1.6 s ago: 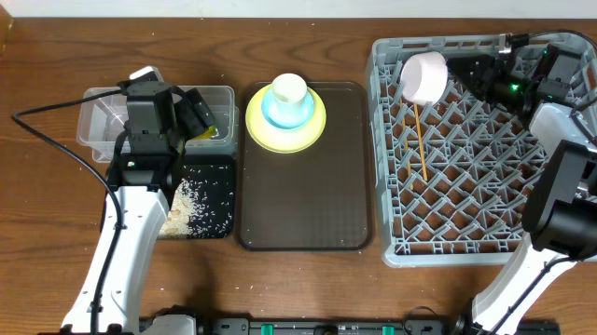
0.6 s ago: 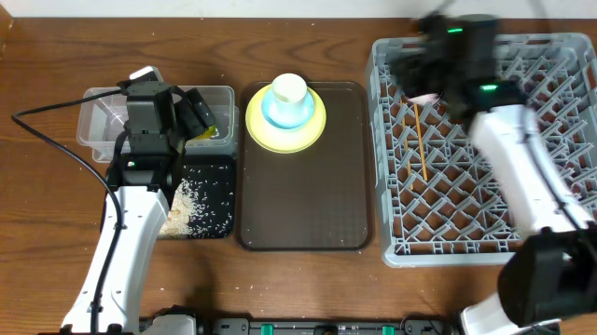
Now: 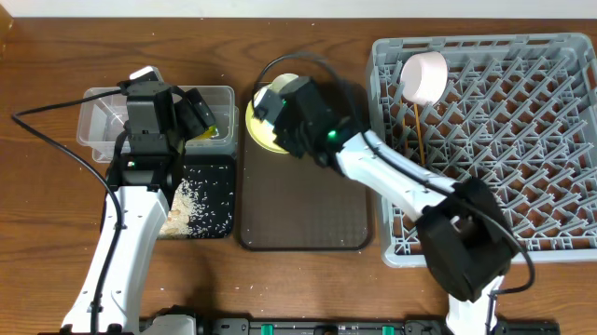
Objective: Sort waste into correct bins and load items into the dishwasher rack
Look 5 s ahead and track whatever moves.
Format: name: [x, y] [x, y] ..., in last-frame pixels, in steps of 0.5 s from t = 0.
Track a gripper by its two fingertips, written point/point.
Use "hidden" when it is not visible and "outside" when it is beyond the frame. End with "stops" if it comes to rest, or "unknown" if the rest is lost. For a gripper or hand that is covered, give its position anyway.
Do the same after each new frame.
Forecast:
white cup: [289, 92] [289, 92] [289, 92] [289, 92] [294, 94] [313, 103] [317, 114] [318, 122] hidden [317, 122] [317, 122]
light blue bowl: hidden hidden [287, 106] [287, 106] [291, 107] [307, 112] hidden hidden [311, 132] stops
yellow plate: [285, 117] [285, 117] [285, 117] [285, 117] [289, 118] [303, 125] [304, 135] [304, 145] stops
robot's right gripper: [278, 126]/[282, 118] [275, 150]/[279, 141] [279, 155]/[283, 147] [281, 157]/[283, 152] [283, 157]/[285, 153] [287, 157]/[287, 157] [288, 174]/[288, 174] [274, 175]/[286, 155] [291, 131]/[301, 119] [313, 125]/[320, 117] [309, 130]/[316, 122]

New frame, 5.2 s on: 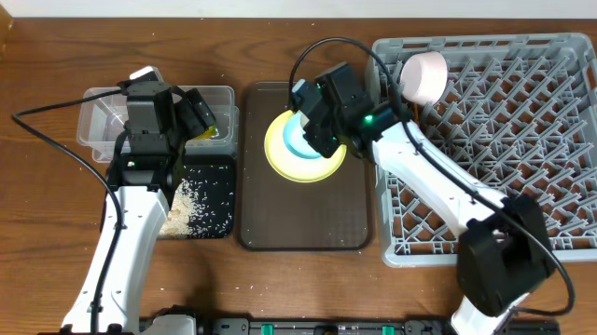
white cup: [317, 122] hidden hidden hidden hidden [339, 97] [360, 110] [381, 123] [391, 117] [398, 111] [401, 121]
robot's right gripper: [308, 133]/[315, 125] [308, 142]/[315, 134] [306, 139]/[313, 131] [308, 136]/[311, 134] [304, 127]/[304, 127] [373, 91]/[373, 91] [416, 106]/[416, 106] [404, 122]/[404, 122] [399, 120]/[399, 120] [407, 130]/[407, 130] [412, 145]/[413, 145]

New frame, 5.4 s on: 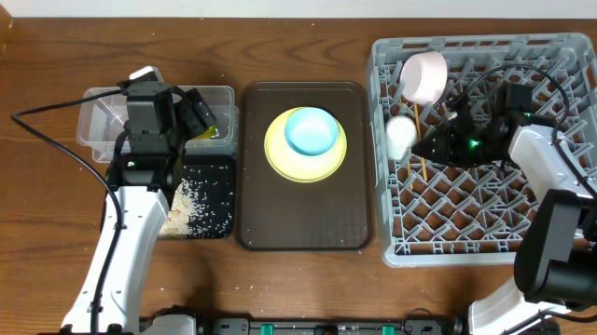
robot's right gripper: [414, 151]/[418, 152] [433, 132]/[439, 133] [372, 120]/[386, 114] [294, 145]/[307, 128] [292, 157]/[302, 143] [293, 158]/[299, 148] [298, 161]/[302, 154] [306, 161]/[309, 156] stops

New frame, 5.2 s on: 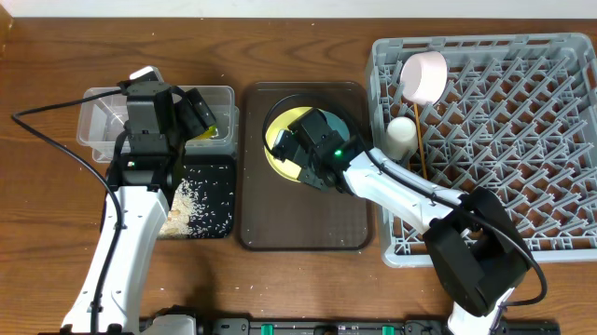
light blue bowl: [324, 133] [332, 107] [377, 83] [448, 83] [456, 117] [456, 128] [451, 128] [470, 101] [504, 58] [505, 53] [464, 63]
robot's right gripper: [312, 162]/[312, 162] [310, 152]/[310, 152] [374, 91]/[374, 91] [483, 71]/[483, 71] [466, 106]/[466, 106] [464, 114]/[464, 114] [464, 112]/[464, 112] [488, 81]/[488, 81] [521, 41]/[521, 41] [518, 38]/[518, 38] [484, 41]/[484, 41]

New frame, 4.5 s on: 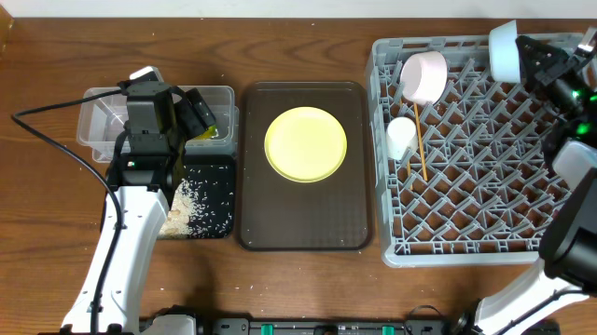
light blue bowl: [505, 53] [464, 63] [463, 59] [463, 59] [463, 59] [463, 59] [469, 58] [475, 50] [480, 65] [464, 91] [461, 114]
robot's right gripper: [518, 38]/[518, 38] [484, 41]/[484, 41] [486, 37]/[484, 41] outside/[496, 2] [461, 16]/[485, 23] [460, 39]/[488, 37] [455, 54]/[466, 53] [457, 49]/[457, 49] [520, 40]/[520, 40] [472, 83]/[472, 83] [466, 107]/[466, 107]

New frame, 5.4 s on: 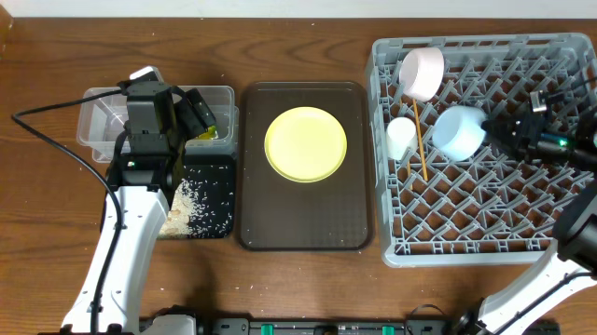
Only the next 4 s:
yellow plate: [305, 144] [305, 144] [305, 144] [305, 144] [308, 145] [326, 151] [371, 128] [414, 119] [439, 159]
robot's right gripper: [483, 126]/[484, 134] [501, 108]/[511, 127] [403, 67]/[433, 68] [295, 147]/[319, 123] [304, 195]/[321, 175] [306, 184]/[306, 184] [292, 176]/[292, 176] [422, 113]/[422, 113] [422, 148]/[422, 148]

